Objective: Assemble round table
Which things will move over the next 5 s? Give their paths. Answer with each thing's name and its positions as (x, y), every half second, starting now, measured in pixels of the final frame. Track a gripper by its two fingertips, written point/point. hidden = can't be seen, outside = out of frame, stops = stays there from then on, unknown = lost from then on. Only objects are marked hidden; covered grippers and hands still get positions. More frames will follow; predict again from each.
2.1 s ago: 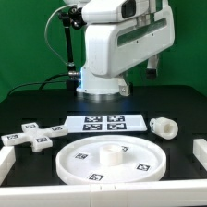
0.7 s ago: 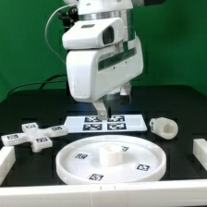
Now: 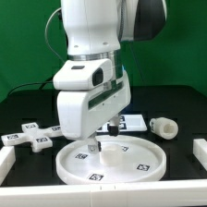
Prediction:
white round tabletop: (111, 161) (111, 161) (111, 161) (115, 160) (129, 161) (140, 162) (148, 162) stops
gripper: (96, 152)/(112, 137) (99, 165)/(114, 149) (102, 164)/(113, 152) (103, 163)/(112, 153) (123, 164)/(133, 154) (138, 166)/(148, 156) (137, 167)/(150, 155) (134, 159)/(152, 144) (144, 130)/(165, 120) (143, 131)/(167, 121) (152, 123)/(185, 119)

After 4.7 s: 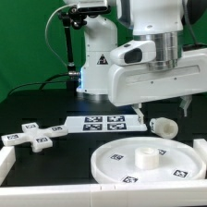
white cylindrical table leg: (164, 128) (164, 128) (164, 128) (164, 128) (164, 128) (164, 128) hidden hidden (158, 106) (148, 102) (138, 97)
gripper: (145, 125)/(175, 118) (153, 123)/(186, 120) (153, 130)/(185, 128) (151, 126)/(182, 124) (149, 125)/(180, 123) (150, 128)/(180, 127) (151, 134)/(176, 132) (154, 133)/(173, 131) (149, 112)/(169, 109) (142, 113)/(162, 108) (128, 102)/(149, 95)

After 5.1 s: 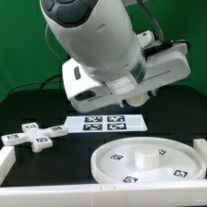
white cylindrical table leg: (136, 96) (133, 96) (133, 102) (138, 111) (146, 117) (153, 123) (146, 123) (147, 122) (147, 124) (150, 127) (148, 130)
gripper: (128, 104)/(148, 97) (124, 101)/(146, 91) (121, 106)/(145, 98) (115, 111)/(139, 106) (123, 112)/(146, 107) (144, 115)/(167, 111) (137, 115)/(159, 112) (137, 113)/(159, 110) (137, 115)/(159, 112) (143, 120)/(164, 117) (140, 123)/(162, 120)

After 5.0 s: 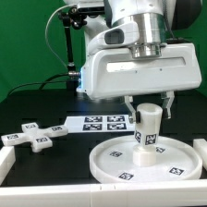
white cylindrical table leg: (148, 130) (147, 130) (147, 130) (145, 130) (144, 131) (143, 131) stops
gripper: (140, 123)/(162, 120) (139, 122)/(161, 120) (132, 122)/(165, 121) (123, 108)/(158, 106) (117, 111)/(152, 110) (116, 113)/(151, 111) (130, 117)/(164, 111) (120, 122)/(154, 114) (120, 126)/(154, 117) (130, 124)/(151, 119) (130, 123)/(153, 119)

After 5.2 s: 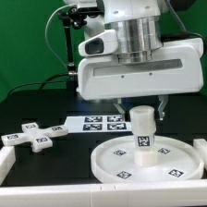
white cylindrical table leg: (144, 130) (143, 131) (144, 131) (144, 132) (146, 132) stops
gripper: (131, 122)/(155, 120) (132, 120)/(153, 121) (135, 119)/(151, 122) (143, 119)/(146, 124) (141, 117)/(151, 125) (135, 119)/(159, 122) (130, 121)/(167, 118) (128, 124)/(166, 116) (134, 125)/(163, 114) (140, 128)/(154, 116) (156, 132)/(152, 119)

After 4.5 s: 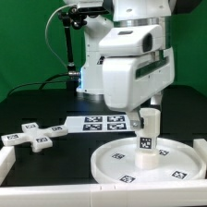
gripper: (140, 128)/(154, 116) (156, 132)/(152, 119) (160, 132)/(146, 120) (151, 131)/(142, 123) (148, 131)/(147, 122) (145, 131)/(152, 123) (137, 131)/(157, 126) (136, 129)/(160, 127) (137, 129)/(159, 131) (139, 128)/(157, 132) (132, 127)/(166, 129)

